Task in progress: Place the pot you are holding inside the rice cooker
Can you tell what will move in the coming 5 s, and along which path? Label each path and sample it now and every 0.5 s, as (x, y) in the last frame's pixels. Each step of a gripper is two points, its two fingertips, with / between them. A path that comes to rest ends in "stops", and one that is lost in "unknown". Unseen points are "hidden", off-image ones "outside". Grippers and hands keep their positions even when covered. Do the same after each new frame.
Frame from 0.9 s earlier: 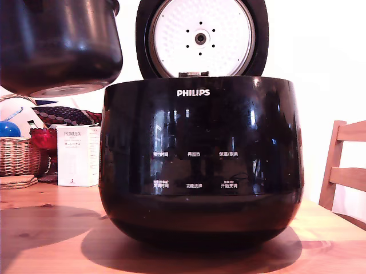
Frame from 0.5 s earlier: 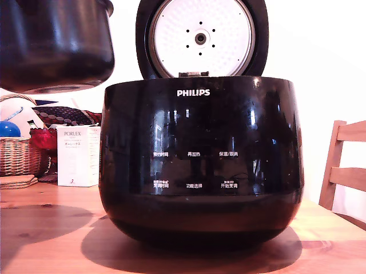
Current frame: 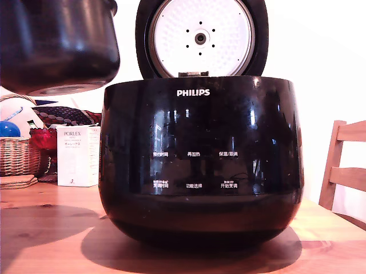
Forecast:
black inner pot: (54, 38) (100, 28) (142, 22) (172, 30) (187, 50) (193, 66) (198, 71) (199, 82) (200, 85) (200, 91) (199, 98)
black robot gripper: outside outside outside (178, 7)/(181, 5) (178, 35)/(181, 32) (168, 62)/(173, 59) (155, 65)/(161, 62) (154, 76)/(161, 74) (156, 79)/(162, 77) (157, 82)/(166, 80) (158, 85)/(170, 84)

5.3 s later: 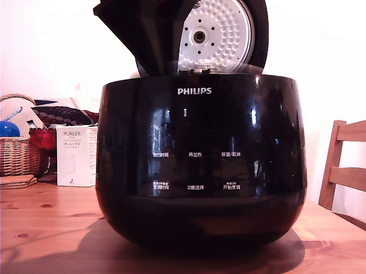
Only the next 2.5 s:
black robot gripper: (159, 87)/(173, 86) (159, 85)/(171, 84) (156, 67)/(167, 67) outside outside outside

